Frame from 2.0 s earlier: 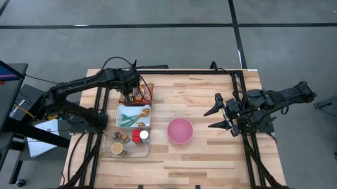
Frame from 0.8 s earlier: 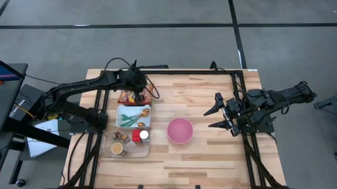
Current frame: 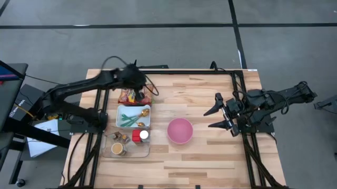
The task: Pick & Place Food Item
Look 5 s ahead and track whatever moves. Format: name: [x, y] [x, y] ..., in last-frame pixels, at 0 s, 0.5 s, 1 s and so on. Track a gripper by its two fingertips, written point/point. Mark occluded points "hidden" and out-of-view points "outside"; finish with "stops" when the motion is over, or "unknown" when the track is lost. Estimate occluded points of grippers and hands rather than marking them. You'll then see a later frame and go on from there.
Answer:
robot's left gripper: [146, 85]/[146, 85] [143, 98]/[143, 98] [140, 117]/[140, 117] [136, 116]/[136, 116] [135, 116]/[135, 116] [136, 113]/[136, 113] [136, 108]/[136, 108] stops
robot's right gripper: [208, 126]/[204, 116] [207, 122]/[204, 112] [206, 119]/[204, 109] [217, 120]/[214, 111] [221, 123]/[218, 114] [216, 121]/[215, 112] [213, 116]/[213, 108] [214, 116]/[214, 108] [213, 120]/[212, 114] stops

